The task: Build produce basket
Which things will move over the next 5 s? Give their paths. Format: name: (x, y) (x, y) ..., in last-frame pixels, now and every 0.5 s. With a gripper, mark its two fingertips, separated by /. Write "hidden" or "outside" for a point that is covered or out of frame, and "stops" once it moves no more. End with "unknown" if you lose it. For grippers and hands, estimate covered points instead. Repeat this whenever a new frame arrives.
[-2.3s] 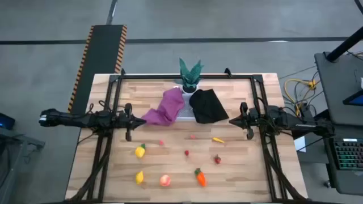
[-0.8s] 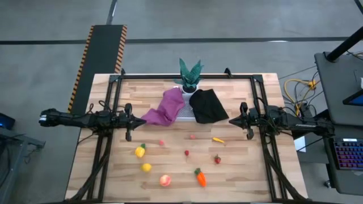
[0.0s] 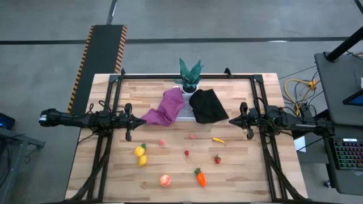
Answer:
robot's right gripper: (228, 122)/(228, 122) (228, 122)/(228, 122) (228, 121)/(228, 120) (229, 118)/(229, 118) (233, 130)/(229, 119) (217, 126)/(218, 115) (208, 125)/(209, 116) (204, 123)/(207, 115) (201, 126)/(204, 118) (202, 120)/(206, 113) (204, 117)/(204, 116)

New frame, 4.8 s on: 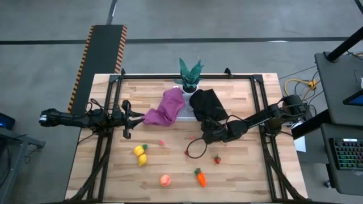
black cloth: (208, 106) (212, 104) (215, 102) (223, 101) (236, 104) (236, 105) (237, 109) stops
robot's left gripper: (145, 117)/(145, 120) (145, 117)/(145, 120) (145, 117)/(145, 120) (145, 117)/(145, 120) (145, 117)/(145, 120) (145, 117)/(145, 120) (145, 117)/(145, 120) (145, 117)/(145, 120) (145, 117)/(145, 120) (148, 114)/(148, 123) (156, 116)/(157, 125)
robot's right gripper: (203, 118)/(205, 115) (203, 114)/(203, 114) (209, 97)/(209, 97) (231, 85)/(231, 85) (240, 90)/(240, 90) (240, 90)/(240, 90) (235, 96)/(238, 93) (220, 98)/(226, 88) (209, 113)/(207, 102) stops

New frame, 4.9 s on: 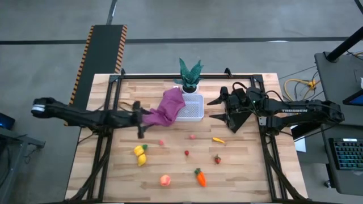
purple cloth: (166, 108) (166, 108) (166, 108) (169, 108) (154, 94) (135, 87) (126, 95) (135, 104) (136, 106) (140, 112) (141, 113)
robot's left gripper: (155, 115)/(156, 124) (154, 119)/(153, 126) (151, 117)/(152, 123) (153, 113)/(153, 113) (135, 84)/(135, 84) (117, 68)/(117, 68) (127, 81)/(127, 81) (135, 93)/(135, 93) (129, 83)/(138, 91) (133, 81)/(142, 91) (157, 110)/(157, 120)

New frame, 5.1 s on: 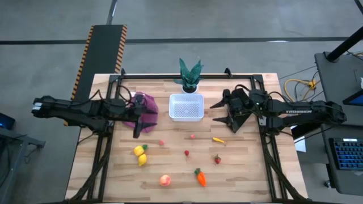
small yellow banana: (218, 140) (218, 140) (218, 140) (218, 140) hidden hidden hidden (204, 135) (199, 117) (194, 105) (191, 101)
robot's left gripper: (157, 114)/(157, 123) (151, 112)/(151, 121) stops
robot's right gripper: (212, 119)/(210, 108) (221, 125)/(221, 116) (220, 134)/(222, 126) (219, 142)/(221, 133) (218, 144)/(220, 135) (219, 142)/(219, 138) (216, 138)/(216, 138) (202, 134)/(202, 134) (202, 116)/(202, 116) (192, 105)/(193, 105) (194, 100)/(194, 100)

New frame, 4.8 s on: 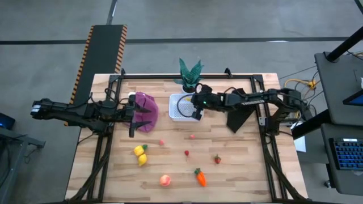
small yellow banana: (191, 101) hidden hidden hidden (193, 108) stops
small pink fruit: (192, 137) (192, 137) (192, 137) (192, 137) (192, 137) (192, 137) (192, 137) (192, 138) (192, 139) (187, 122) hidden
robot's right gripper: (191, 102)/(192, 101) (196, 99)/(196, 99) (196, 102)/(197, 99) (185, 117)/(187, 109) (193, 134)/(193, 126) (191, 138)/(192, 130) (192, 141)/(193, 133) (191, 141)/(192, 134) (192, 139)/(192, 138) (182, 126)/(182, 125) (191, 102)/(192, 102)

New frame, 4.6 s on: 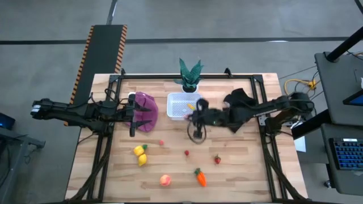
small pink fruit: (186, 117) hidden hidden hidden (195, 103) stops
red strawberry: (217, 159) (217, 159) (217, 159) (217, 159) (217, 159) (217, 159) (217, 159) (217, 159) (217, 159) (217, 151) (217, 141)
robot's right gripper: (186, 117)/(186, 116) (192, 102)/(192, 101) (192, 102)/(193, 101) (190, 105)/(193, 100) (207, 141)/(203, 135) (224, 144)/(228, 140) (225, 160)/(229, 156) (217, 162)/(221, 158) (215, 159)/(220, 155) (218, 158)/(221, 156) (212, 153)/(215, 150)

